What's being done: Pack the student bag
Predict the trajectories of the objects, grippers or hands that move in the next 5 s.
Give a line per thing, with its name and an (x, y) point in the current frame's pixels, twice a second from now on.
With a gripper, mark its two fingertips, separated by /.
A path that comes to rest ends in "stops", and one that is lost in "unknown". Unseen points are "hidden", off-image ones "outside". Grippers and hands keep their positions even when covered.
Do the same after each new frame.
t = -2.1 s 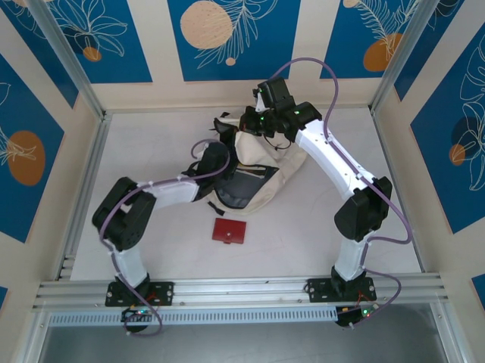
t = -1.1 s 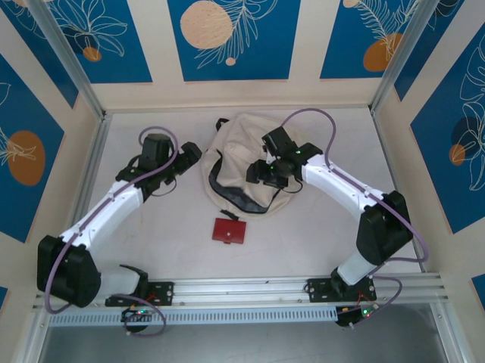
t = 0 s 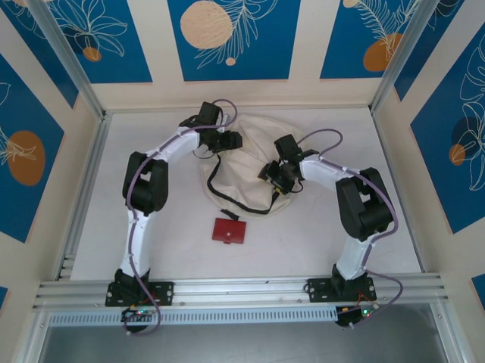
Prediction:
beige backpack: (252, 164) (249, 161) (254, 157) (253, 162) (245, 170) (244, 170) (245, 168) (247, 163) (250, 159) stops
robot's left gripper: (229, 149)/(241, 146) (225, 155)/(232, 153) (236, 168)/(242, 167) (212, 163)/(228, 156) (191, 177)/(209, 168) (187, 179)/(205, 170) (186, 181)/(204, 171) (182, 183)/(202, 172) (166, 188)/(187, 173) stops
robot's right gripper: (264, 178)/(276, 187) (263, 168)/(275, 174) (269, 150)/(282, 155) (253, 150)/(270, 151) (268, 161)/(292, 162) (228, 177)/(249, 176) (249, 176)/(267, 178) (245, 170)/(263, 166) (228, 186)/(238, 180) (232, 182)/(238, 178) (234, 181)/(237, 179)

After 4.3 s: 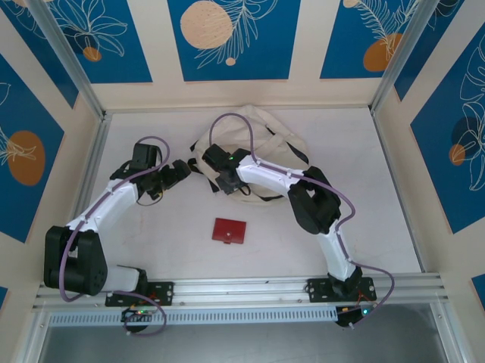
robot's left gripper: (165, 188)/(186, 173) (165, 188)/(185, 173) (171, 186)/(189, 171) (201, 178)/(212, 165) (215, 173)/(224, 162) (219, 168)/(221, 166) (217, 164)/(217, 164) (214, 164)/(214, 164) (208, 164)/(214, 159) (202, 179)/(211, 168) (215, 176)/(217, 174)
robot's right gripper: (232, 186)/(240, 181) (233, 181)/(237, 178) (237, 178)/(238, 178) (234, 168)/(234, 168) (232, 175)/(233, 175) (228, 181)/(228, 181) (239, 183)/(240, 182) (253, 181)/(254, 180) (247, 182)/(247, 181) (218, 177)/(219, 177) (218, 180)/(218, 180)

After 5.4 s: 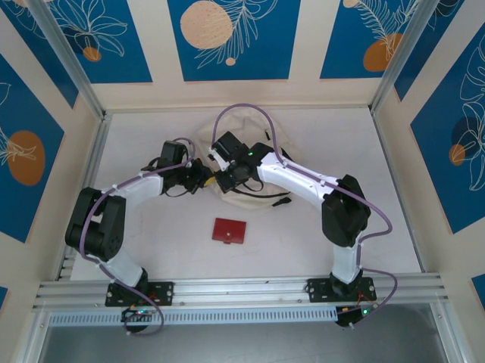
robot's left gripper: (215, 178)/(215, 178) (214, 179)/(215, 179) (213, 179)/(213, 179) (214, 177)/(214, 177) (209, 174)/(209, 174) (195, 175)/(202, 169) (204, 182)/(210, 175) (207, 182)/(207, 182) stops
robot's right gripper: (224, 182)/(224, 182) (234, 178)/(234, 178) (234, 179)/(234, 179) (239, 188)/(240, 188) (231, 184)/(231, 183) (212, 179)/(212, 179) (212, 186)/(212, 186) (219, 189)/(219, 189) (225, 195)/(238, 192) (268, 178)/(284, 182) (267, 173)/(275, 174)

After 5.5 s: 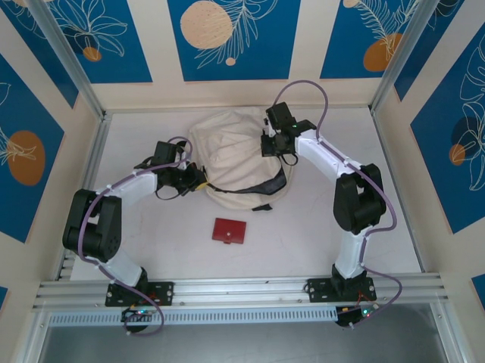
robot's left gripper: (206, 183)/(207, 182) (207, 180)/(209, 178) (203, 185)/(211, 178) (203, 187)/(211, 179) (210, 190)/(216, 183) (213, 188)/(216, 185) (213, 187)/(213, 187) (210, 190)/(217, 184) (213, 188)/(213, 188) (213, 188)/(213, 188) (218, 185)/(218, 185)
robot's right gripper: (270, 149)/(270, 149) (265, 135)/(265, 135) (265, 152)/(281, 151) (232, 188)/(246, 188) (224, 184)/(234, 188) (224, 185)/(227, 186) (229, 181)/(229, 181) (224, 183)/(224, 183) (226, 195)/(226, 195) (254, 199)/(254, 199) (229, 185)/(241, 189)

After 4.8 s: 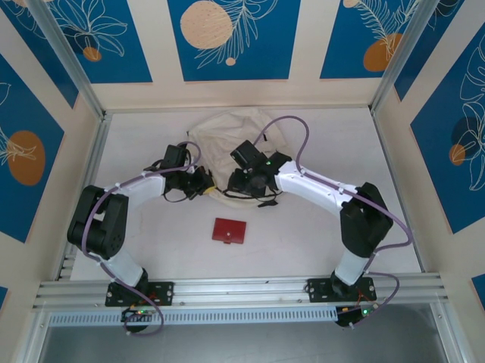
beige backpack: (240, 156) (242, 155) (243, 155) (243, 155) (245, 155) (245, 155) (239, 155) (233, 157) (228, 156) stops
robot's left gripper: (215, 187)/(215, 187) (222, 184)/(222, 184) (223, 183)/(223, 183) (223, 184)/(223, 184) (224, 185)/(224, 185) (223, 186)/(223, 186) (212, 183)/(212, 183) (183, 180)/(193, 171) (187, 186)/(197, 168) (196, 190)/(203, 172) (195, 182)/(196, 181)
robot's right gripper: (234, 188)/(246, 191) (229, 183)/(240, 189) (229, 180)/(240, 188) (237, 187)/(238, 187) (253, 190)/(254, 190) (265, 187)/(265, 187) (278, 176)/(278, 176) (236, 168)/(237, 168) (207, 162)/(207, 162) (207, 172)/(208, 172) (224, 178)/(225, 178)

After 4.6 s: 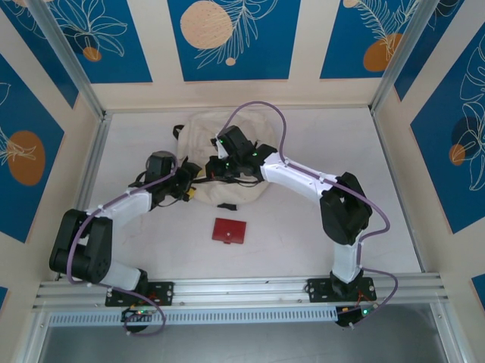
beige backpack: (227, 157) (226, 158) (225, 159) (221, 159) (213, 160) (208, 162) (206, 163) (206, 163) (206, 163) (206, 163) (217, 165)
robot's left gripper: (195, 189)/(201, 173) (195, 183)/(195, 181) (190, 183)/(191, 182) (177, 178)/(178, 177) (159, 184)/(168, 173) (163, 193)/(173, 175) (179, 191)/(182, 185) (179, 198)/(180, 197) (179, 197)/(180, 196) (178, 197)/(182, 192) (169, 184)/(186, 171)
robot's right gripper: (207, 173)/(208, 173) (233, 178)/(233, 178) (260, 178)/(261, 178) (259, 169)/(260, 170) (224, 177)/(225, 177) (191, 177)/(191, 177) (195, 185)/(196, 185) (221, 184)/(221, 184) (235, 178)/(235, 179) (245, 173)/(245, 173) (277, 163)/(277, 163)

